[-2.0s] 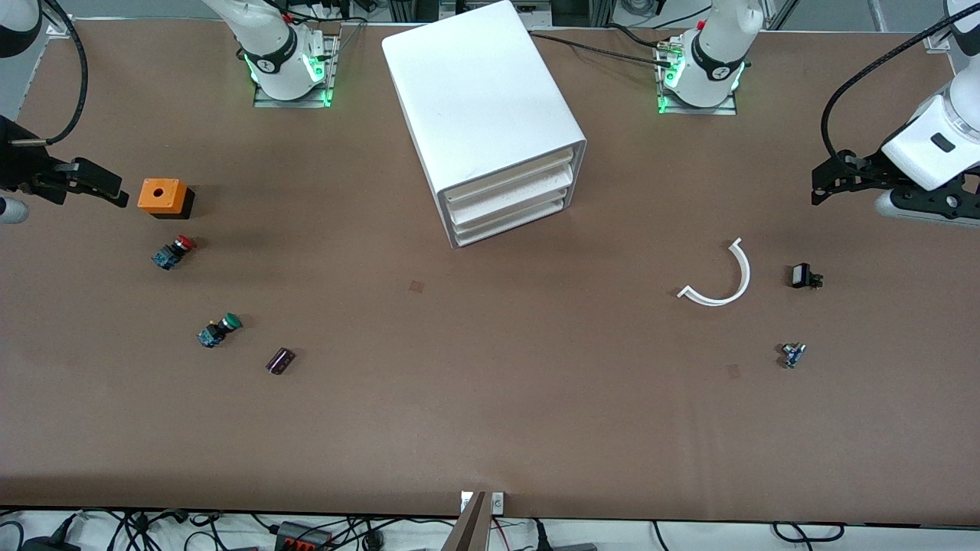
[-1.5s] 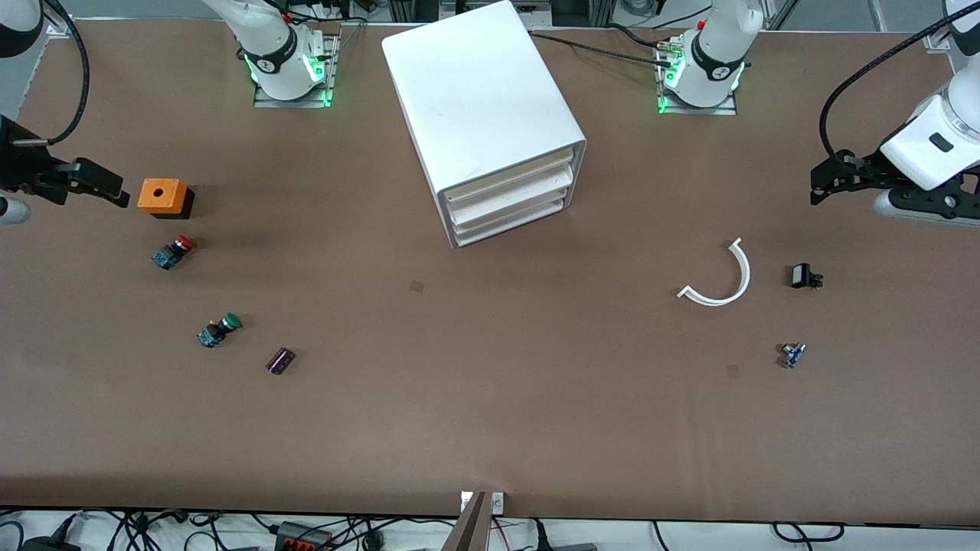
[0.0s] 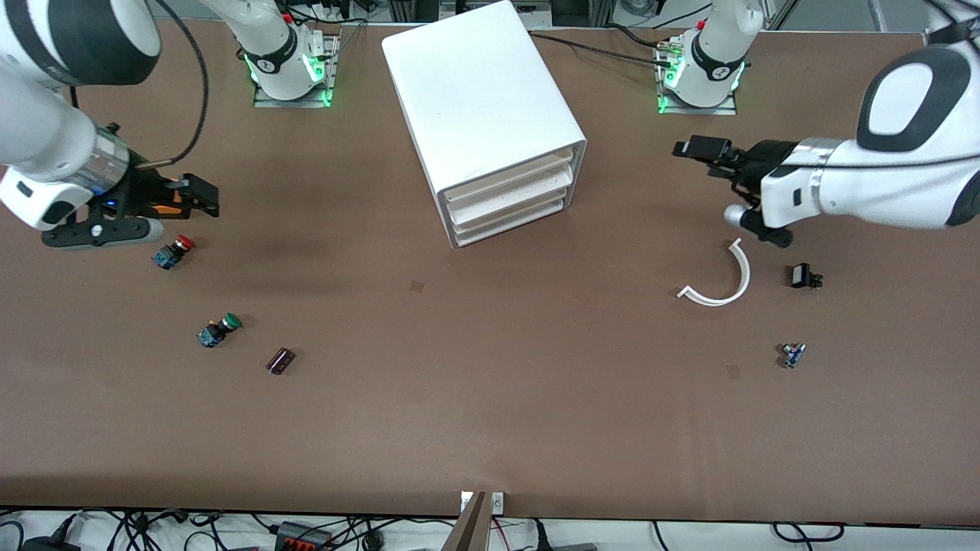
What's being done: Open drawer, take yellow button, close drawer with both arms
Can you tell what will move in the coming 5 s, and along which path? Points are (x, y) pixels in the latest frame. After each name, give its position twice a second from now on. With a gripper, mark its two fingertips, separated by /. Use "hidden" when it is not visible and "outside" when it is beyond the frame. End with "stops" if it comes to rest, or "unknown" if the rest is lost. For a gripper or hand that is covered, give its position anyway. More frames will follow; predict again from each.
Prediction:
white top drawer: (488, 119) (488, 119) (488, 119) (488, 119) (488, 119) (488, 119) (490, 124) (513, 170) (523, 193) stops
yellow push button: hidden hidden hidden hidden hidden hidden hidden (522, 194) (529, 216) stops
robot's left gripper: (675, 150)/(708, 169) (607, 180)/(622, 206) (575, 180)/(579, 207) (549, 175)/(552, 194) (541, 164)/(543, 180) (539, 166)/(540, 172) (543, 171)/(543, 176) (572, 216)/(572, 220) (583, 243)/(584, 249) (604, 235)/(604, 261) (646, 225)/(657, 255)
robot's right gripper: (157, 217)/(213, 212) (218, 212)/(271, 216) (216, 215)/(268, 222) (210, 216)/(263, 224) (228, 212)/(281, 221) (286, 205)/(332, 228) (343, 205)/(384, 236) (389, 214)/(423, 250) (440, 214)/(468, 252) (474, 209)/(495, 251) (492, 204)/(510, 247)

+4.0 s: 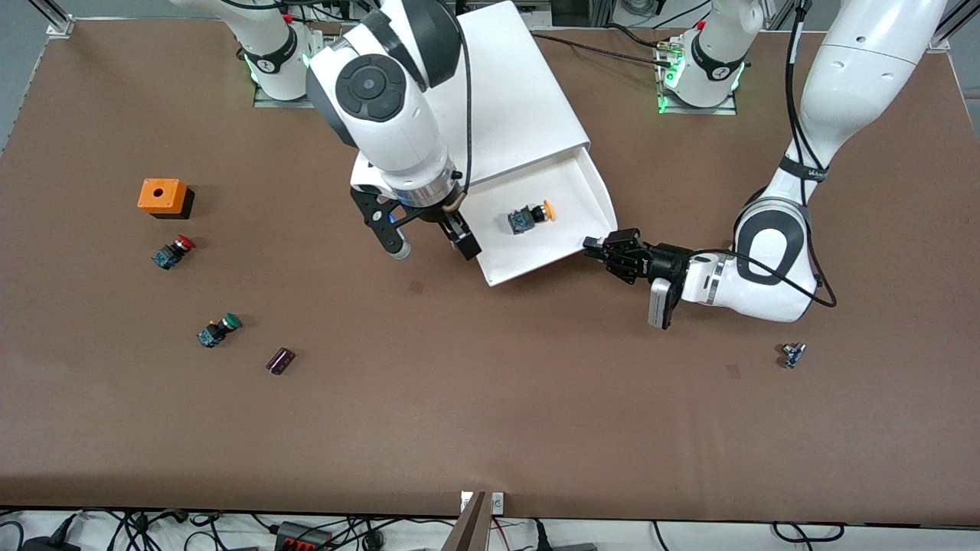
yellow push button: (530, 217) (530, 217) (530, 217) (530, 217) (530, 217) (530, 217) (530, 217) (530, 217) (531, 220) (518, 239) (458, 251)
robot's left gripper: (584, 243)/(584, 250) (606, 234)/(606, 260) (649, 225)/(660, 255) (682, 233)/(710, 261) (728, 245)/(775, 270) (738, 256)/(793, 279) (734, 283)/(793, 286) (731, 285)/(790, 287) (731, 285)/(790, 287) (731, 286)/(789, 287) (715, 286)/(771, 289)
robot's right gripper: (443, 213)/(470, 252) (476, 208)/(497, 251) (493, 204)/(511, 247) (510, 202)/(526, 244) (513, 200)/(529, 242) (513, 197)/(530, 239) (514, 198)/(531, 239) (520, 207)/(529, 230) (523, 214)/(531, 233) (516, 231)/(523, 251) (444, 246)/(456, 264)

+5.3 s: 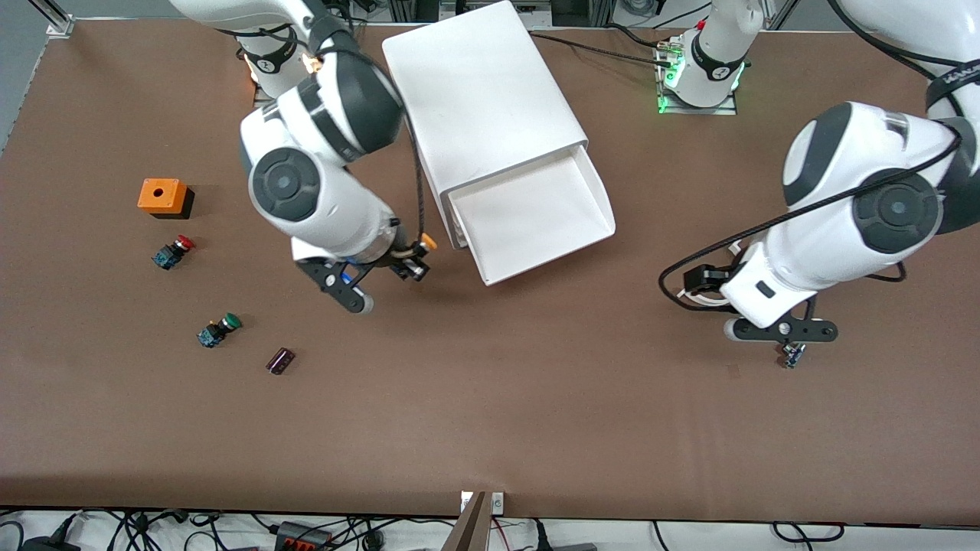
white top drawer: (524, 194) (524, 194) (524, 194) (524, 194) (523, 194) (518, 183) (504, 152) (492, 129) (491, 125) stops
yellow push button: (415, 251) (335, 257) (316, 265) (305, 273) (311, 280) stops
robot's left gripper: (694, 289)/(749, 290) (632, 298)/(683, 289) (599, 302)/(647, 290) (561, 296)/(607, 282) (547, 291)/(590, 275) (529, 260)/(573, 248) (522, 228)/(567, 219) (509, 207)/(553, 199) (502, 195)/(546, 189) (501, 193)/(545, 186) (536, 224)/(582, 212)
robot's right gripper: (402, 253)/(420, 268) (320, 261)/(340, 268) (296, 268)/(316, 269) (296, 279)/(314, 278) (296, 285)/(314, 281) (304, 293)/(324, 289) (272, 292)/(315, 283) (219, 288)/(270, 280) (159, 276)/(217, 271) (101, 265)/(162, 265) (31, 246)/(94, 252)

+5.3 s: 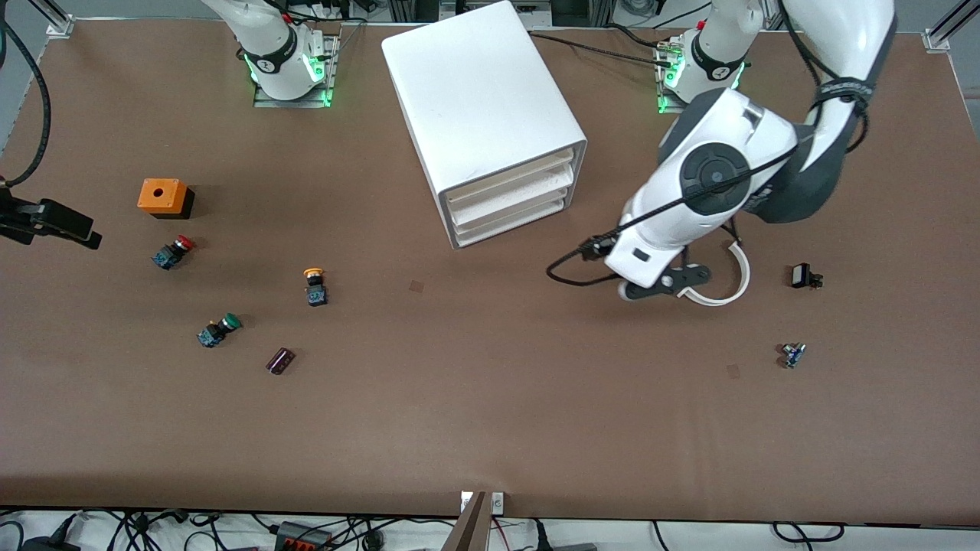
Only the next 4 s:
robot's left gripper: (594, 254)/(642, 243) (654, 273)/(710, 268) (735, 248)/(798, 245) (797, 203)/(860, 205) (794, 192)/(855, 196) stops
robot's right gripper: (34, 238)/(96, 243) (56, 221)/(115, 225) (57, 216)/(116, 219) (57, 203)/(117, 207) (57, 204)/(117, 207) (63, 205)/(122, 209) stops

